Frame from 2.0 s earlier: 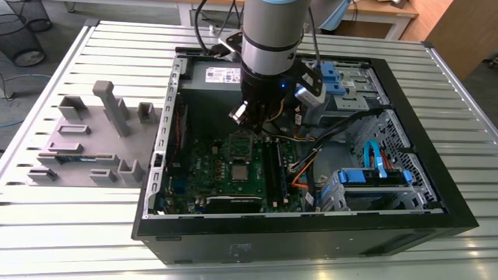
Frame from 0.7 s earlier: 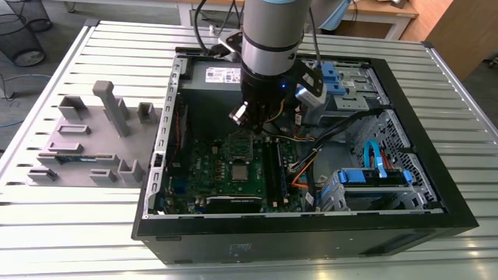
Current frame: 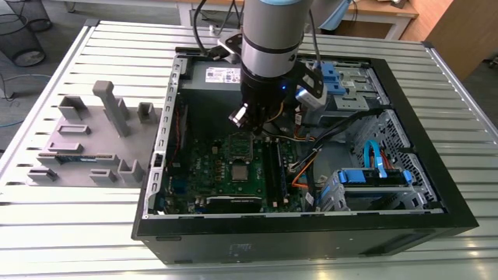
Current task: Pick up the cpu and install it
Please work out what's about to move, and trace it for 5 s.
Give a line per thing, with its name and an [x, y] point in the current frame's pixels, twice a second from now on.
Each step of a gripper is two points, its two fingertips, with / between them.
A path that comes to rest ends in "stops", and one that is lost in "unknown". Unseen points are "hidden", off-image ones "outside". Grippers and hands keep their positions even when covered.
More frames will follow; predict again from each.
metal CPU socket load plate: [240, 146] [240, 146] [240, 148] [240, 149] [240, 150] [240, 151] [240, 155] [240, 168] [240, 173] stops
gripper: [257, 133]/[257, 133] [257, 134]/[257, 135] [257, 136]/[257, 137] [257, 138]/[257, 139] [257, 141]/[257, 141] [258, 143]/[257, 143] [258, 146]/[257, 146] stops

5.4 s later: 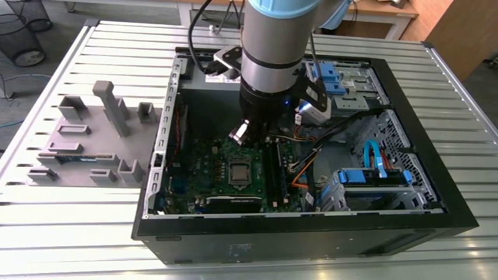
gripper: [258, 148]/[258, 148] [258, 146]/[257, 147] [257, 144]/[257, 144] [257, 144]/[257, 144] [257, 144]/[257, 144] [257, 147]/[257, 147] [256, 152]/[256, 152] [251, 155]/[251, 156] [247, 157]/[246, 158] stops

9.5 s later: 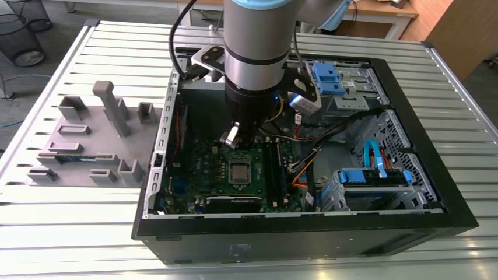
gripper: [248, 149]/[248, 149] [248, 148]/[248, 148] [248, 146]/[248, 146] [248, 141]/[248, 141] [250, 139]/[250, 140] [251, 136]/[251, 136] [252, 135]/[251, 135] [252, 132]/[252, 132] [256, 131]/[256, 131] [260, 130]/[260, 131] [261, 131]/[261, 131]

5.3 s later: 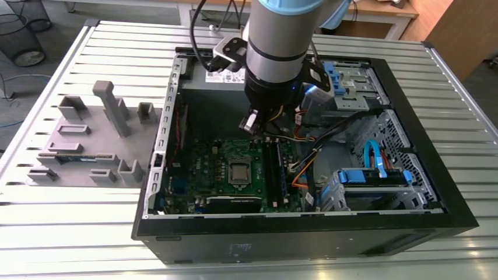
gripper: [261, 132]/[261, 132] [261, 132]/[260, 132] [260, 133]/[260, 133] [260, 134]/[260, 134] [260, 135]/[260, 135] [260, 136]/[260, 136] [260, 138]/[260, 138] [260, 140]/[259, 140] [259, 143]/[259, 143] [259, 147]/[259, 147] [259, 151]/[259, 152]

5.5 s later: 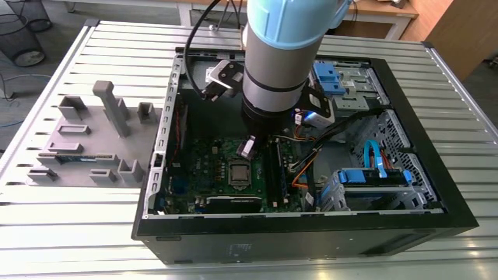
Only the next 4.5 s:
gripper: [259, 153]/[259, 153] [259, 154]/[259, 154] [258, 157]/[258, 157] [258, 160]/[257, 160] [257, 162]/[257, 163] [257, 164]/[257, 164] [257, 164]/[257, 165] stops

